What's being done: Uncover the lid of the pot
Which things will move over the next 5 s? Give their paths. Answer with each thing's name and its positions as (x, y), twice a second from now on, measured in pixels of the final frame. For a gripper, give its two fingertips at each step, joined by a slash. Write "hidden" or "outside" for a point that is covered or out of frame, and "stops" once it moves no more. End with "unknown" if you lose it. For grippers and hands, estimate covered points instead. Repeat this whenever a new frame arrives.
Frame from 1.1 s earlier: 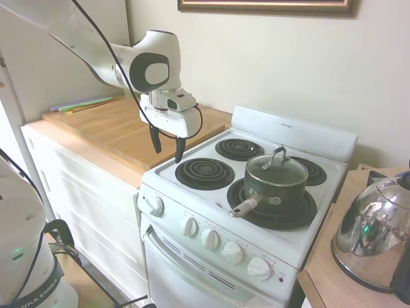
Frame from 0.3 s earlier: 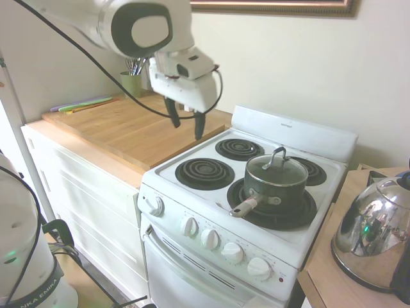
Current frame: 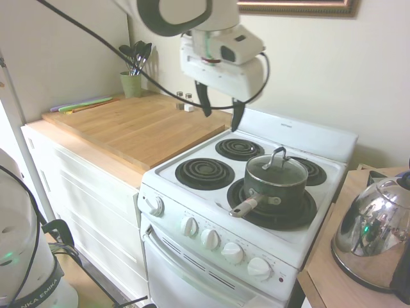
glass pot lid with metal handle: (277, 169) (277, 169) (277, 169) (277, 169) (278, 169) (282, 168) (264, 154) (212, 125) (172, 116) (162, 125) (165, 131)
robot gripper: (208, 116)/(233, 130) (248, 129)/(274, 148) (273, 144)/(295, 163) (268, 154)/(281, 164) (268, 159)/(275, 165) (277, 160)/(281, 164) (260, 146)/(265, 149) (208, 115)/(213, 117) (169, 108)/(173, 109) (160, 118)/(163, 119) (160, 126)/(163, 126)

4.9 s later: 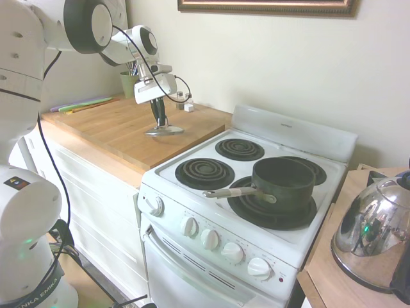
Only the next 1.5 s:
glass pot lid with metal handle: (164, 130) (166, 133) (168, 136) (169, 138)
robot gripper: (160, 125)/(163, 125) (162, 129)/(165, 129) (164, 131)/(168, 131) (163, 130)/(171, 131)

